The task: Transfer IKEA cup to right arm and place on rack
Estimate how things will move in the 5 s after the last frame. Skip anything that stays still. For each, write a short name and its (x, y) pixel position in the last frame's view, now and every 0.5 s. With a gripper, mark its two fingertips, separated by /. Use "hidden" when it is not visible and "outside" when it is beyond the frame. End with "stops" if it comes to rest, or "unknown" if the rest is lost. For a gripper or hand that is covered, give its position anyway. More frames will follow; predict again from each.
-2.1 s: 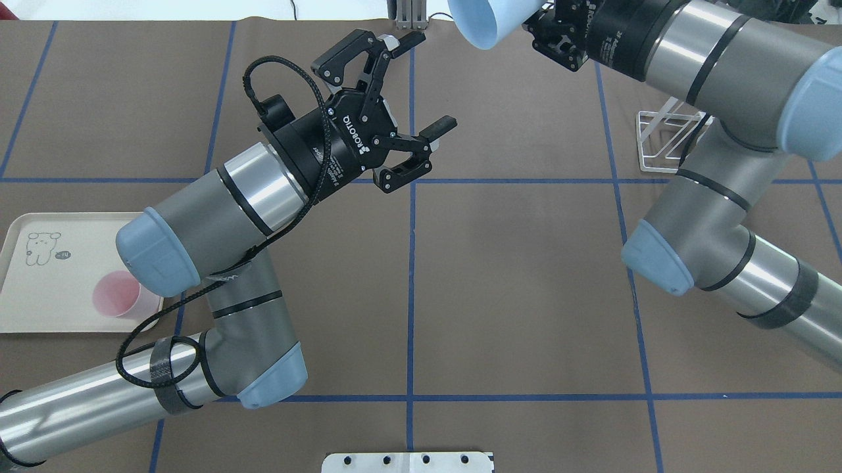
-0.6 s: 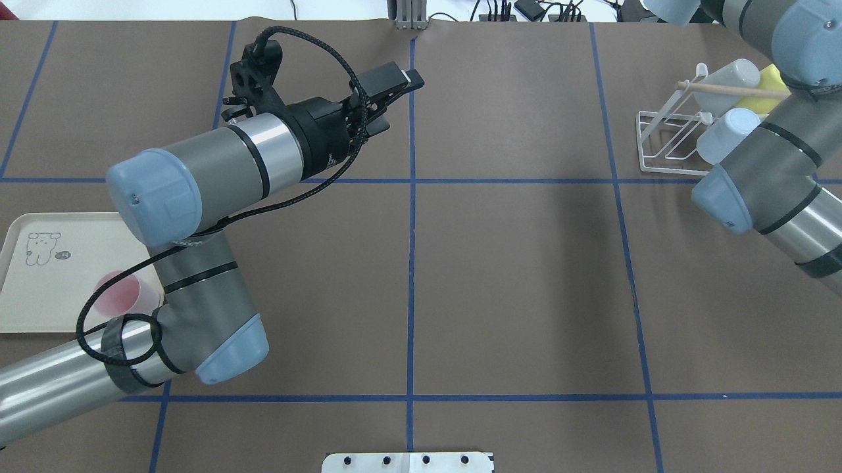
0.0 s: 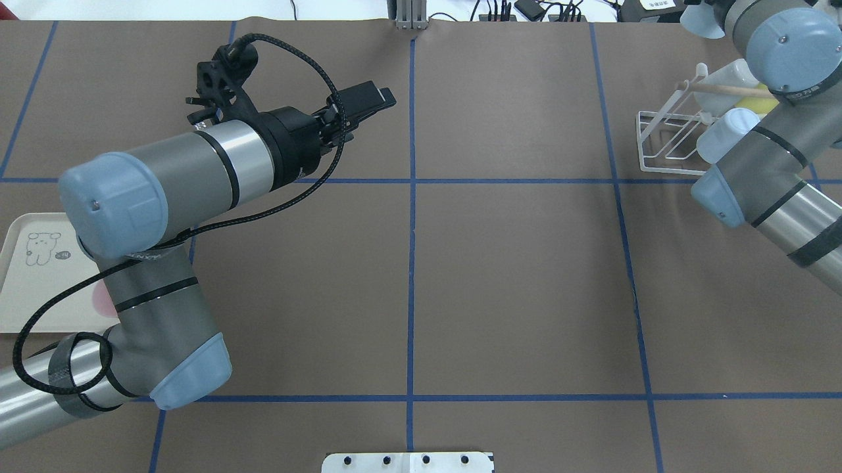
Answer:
light blue cup: (707, 18) (712, 35) (712, 49) (710, 56) (705, 63) (689, 77) (684, 82) (684, 81) (684, 81) (684, 81) hidden
robot's left gripper: (351, 129)/(389, 98) (350, 131)/(389, 99) (350, 131)/(388, 99) (350, 131)/(388, 99) (350, 131)/(388, 98) (351, 130)/(389, 98) (343, 132)/(381, 101) (252, 137)/(298, 119) (143, 175)/(192, 175) (79, 232)/(126, 245) (66, 254)/(112, 269)
robot's right gripper: outside (706, 1)/(747, 2) (704, 24)/(745, 23) (697, 33)/(738, 32) (690, 40)/(730, 39) (684, 46)/(738, 45) (673, 38)/(728, 37) (661, 30)/(719, 29) (624, 41)/(676, 49) (583, 40)/(624, 67) (567, 50)/(604, 80)

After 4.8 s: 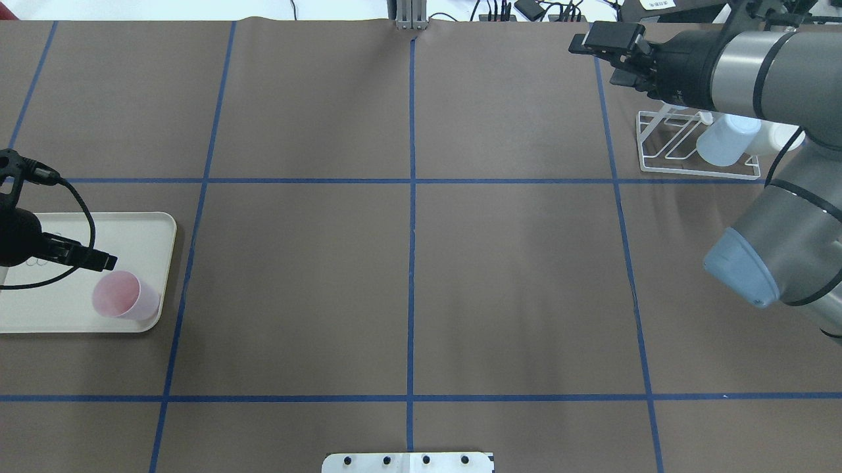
pink cup: (125, 296) (125, 296) (125, 296) (125, 296) (125, 296) (126, 296) (126, 289) (121, 206) (168, 106) (214, 41) (248, 16)
robot's left gripper: (67, 247)/(113, 262) (66, 257)/(112, 271) (77, 265)/(121, 280) (84, 274)/(124, 288) (96, 279)/(120, 288) (105, 286)/(119, 291) (108, 292)/(109, 292) (84, 219)/(85, 219) (147, 115)/(148, 114) (198, 56)/(199, 54) (248, 47)/(248, 45)
robot's right gripper: (573, 46)/(611, 75) (565, 53)/(601, 82) (564, 53)/(601, 83) (565, 53)/(601, 83) (564, 53)/(601, 82) (564, 53)/(601, 83) (564, 52)/(601, 82) (564, 49)/(600, 81) (558, 38)/(591, 77) (517, 46)/(544, 92) (473, 44)/(495, 98)

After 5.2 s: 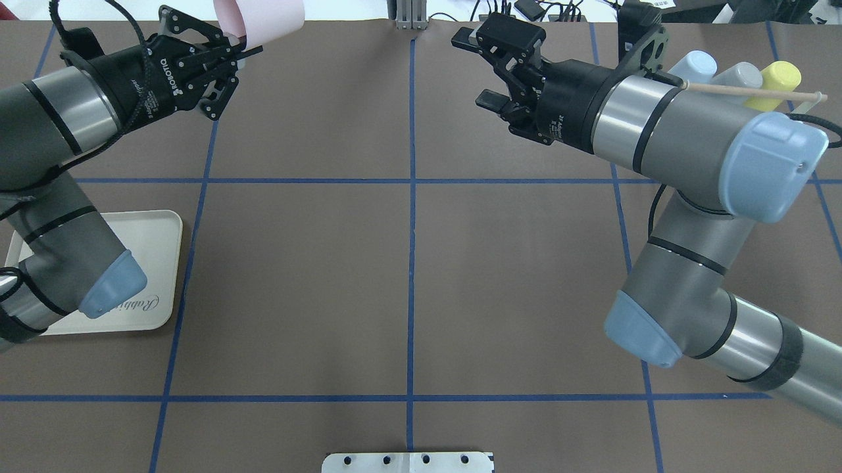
pink cup: (261, 12) (334, 34) (368, 60) (398, 76) (416, 80) (424, 85) (427, 92) (428, 98) (438, 80) (516, 65) (605, 50)
robot's left gripper: (261, 43)/(261, 41) (342, 67)/(342, 66) (372, 91)/(371, 89) (402, 111)/(401, 109) (420, 110)/(419, 109) (427, 118)/(427, 117) (434, 122)/(434, 121) (439, 136)/(431, 117) (437, 164)/(413, 99) (432, 165)/(411, 101) (425, 160)/(415, 104)
robot's right gripper: (457, 40)/(479, 95) (430, 49)/(447, 103) (430, 43)/(442, 101) (431, 42)/(441, 101) (431, 44)/(441, 102) (430, 44)/(441, 102) (430, 44)/(441, 102) (427, 56)/(435, 96) (435, 43)/(443, 84) outside/(505, 5) outside/(601, 19)

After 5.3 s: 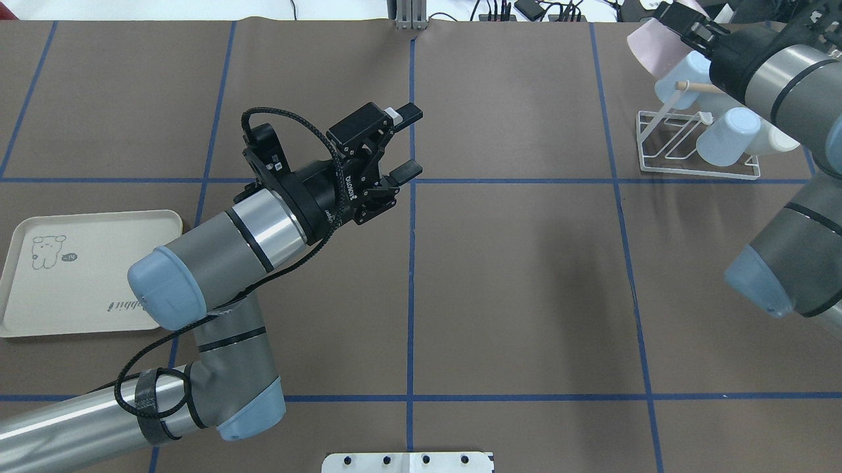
pink cup: (666, 39) (706, 64) (722, 85) (715, 94) (712, 97) (713, 100) (712, 107) (710, 115) (701, 131) (696, 139) (696, 139)
robot's left gripper: (418, 162)/(418, 112) (408, 167)/(409, 120) (408, 167)/(409, 119) (407, 167)/(408, 119) (403, 169)/(403, 122) (395, 173)/(396, 127) (393, 174)/(394, 129) (387, 177)/(388, 133) (387, 177)/(388, 132) (387, 176)/(388, 131) (365, 163)/(373, 123)
robot's right gripper: (658, 10)/(684, 30) (710, 34)/(750, 48) (706, 67)/(750, 77) (697, 76)/(740, 84) (697, 80)/(740, 88) (699, 83)/(742, 91) (702, 90)/(744, 97) (701, 97)/(742, 104) (692, 100)/(748, 109) (682, 97)/(741, 106) (732, 74)/(800, 76)

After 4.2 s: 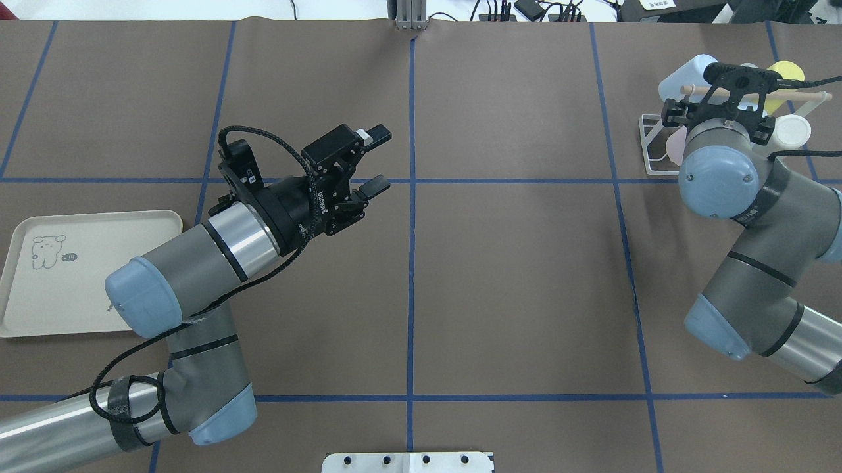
robot's left gripper: (387, 177)/(388, 133) (387, 173)/(389, 129) (327, 149)/(345, 116) (205, 111)/(241, 105) (55, 70)/(103, 86) outside outside outside outside outside outside
robot's right gripper: (686, 102)/(744, 111) (694, 86)/(756, 93) (764, 75)/(834, 74) (841, 103)/outside outside outside outside outside outside outside outside

